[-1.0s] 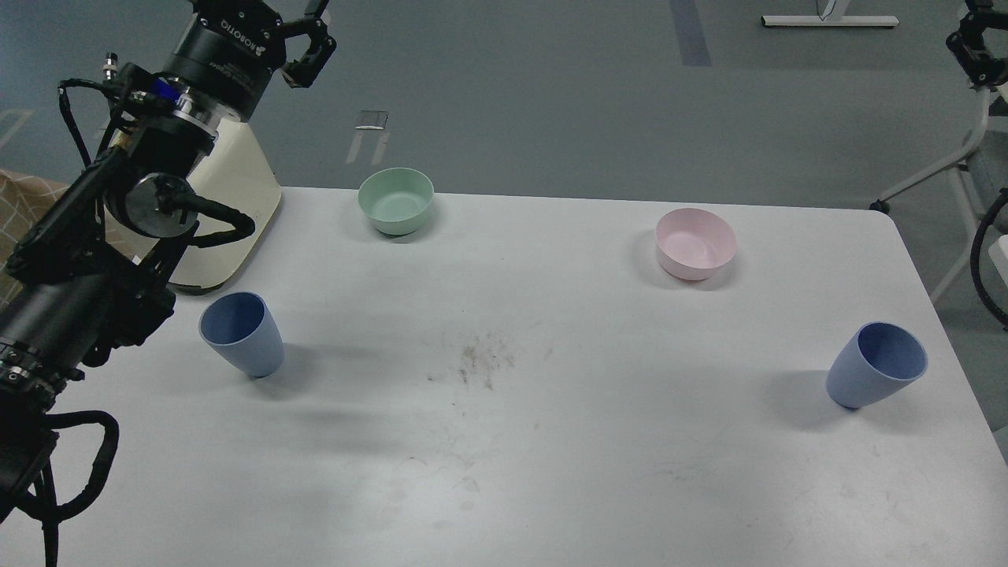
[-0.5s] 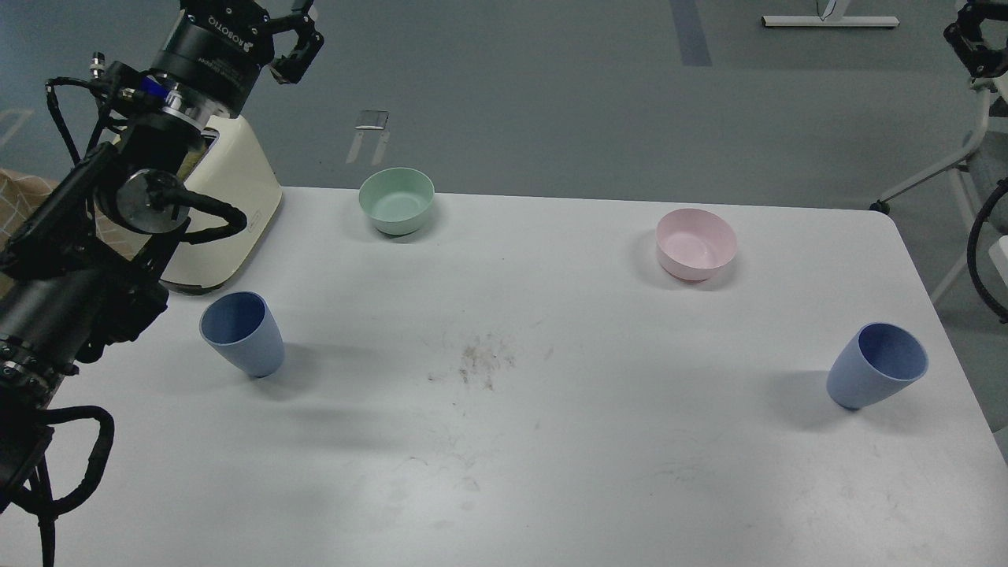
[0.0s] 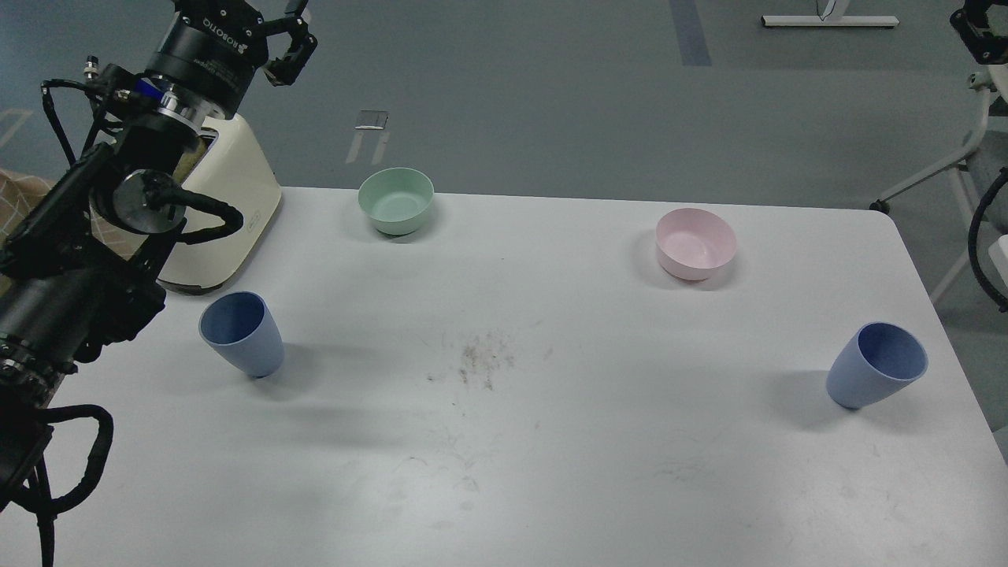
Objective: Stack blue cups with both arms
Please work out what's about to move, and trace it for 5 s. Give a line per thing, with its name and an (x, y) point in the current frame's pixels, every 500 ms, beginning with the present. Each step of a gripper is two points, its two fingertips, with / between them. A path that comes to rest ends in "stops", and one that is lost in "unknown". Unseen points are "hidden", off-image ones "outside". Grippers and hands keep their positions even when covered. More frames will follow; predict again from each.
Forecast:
blue cup: (243, 334) (243, 334) (243, 334) (243, 334) (243, 334) (244, 330) (274, 297) (407, 245) (519, 323) (530, 342) (526, 345)
robot's left gripper: outside outside/(277, 29) (292, 77)/(266, 102) (237, 236)/(187, 214) (220, 295)/(184, 283) (229, 312)/(219, 309) (234, 268)/(234, 268) (406, 220)/(406, 220) (521, 302)/(521, 302) (532, 338)/(509, 299) (557, 224)/(516, 207)
robot's right gripper: outside outside outside/(980, 14) outside/(985, 24) outside/(992, 20) outside/(998, 16) outside outside outside outside outside

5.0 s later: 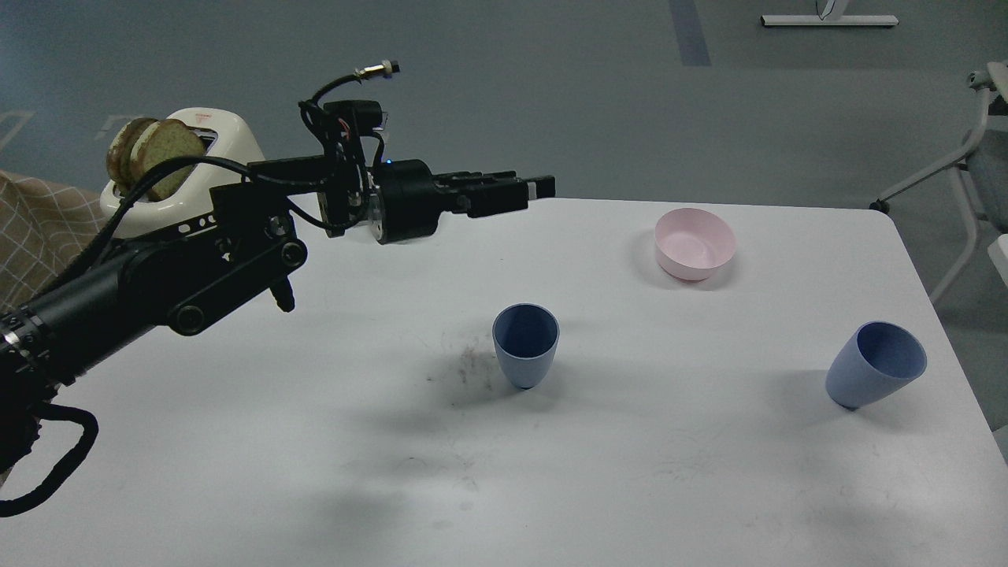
blue cup: (874, 365) (874, 365) (874, 365) (874, 365) (871, 253) (791, 183) (670, 238) (550, 292) (531, 321) stops
robot's left gripper: (557, 213)/(516, 199) outside outside/(306, 5) outside/(321, 6) outside/(319, 2) outside/(329, 10) outside/(337, 22) outside/(339, 22) outside/(336, 21) outside/(330, 18) outside/(318, 16)
robot's right gripper: outside (958, 190)/(1001, 223) (888, 329)/(940, 338) (911, 349)/(911, 349) (914, 265)/(914, 265) (686, 129)/(686, 129) (554, 244)/(554, 244) (545, 270)/(549, 267) (531, 298)/(568, 270) (577, 32)/(617, 54) outside

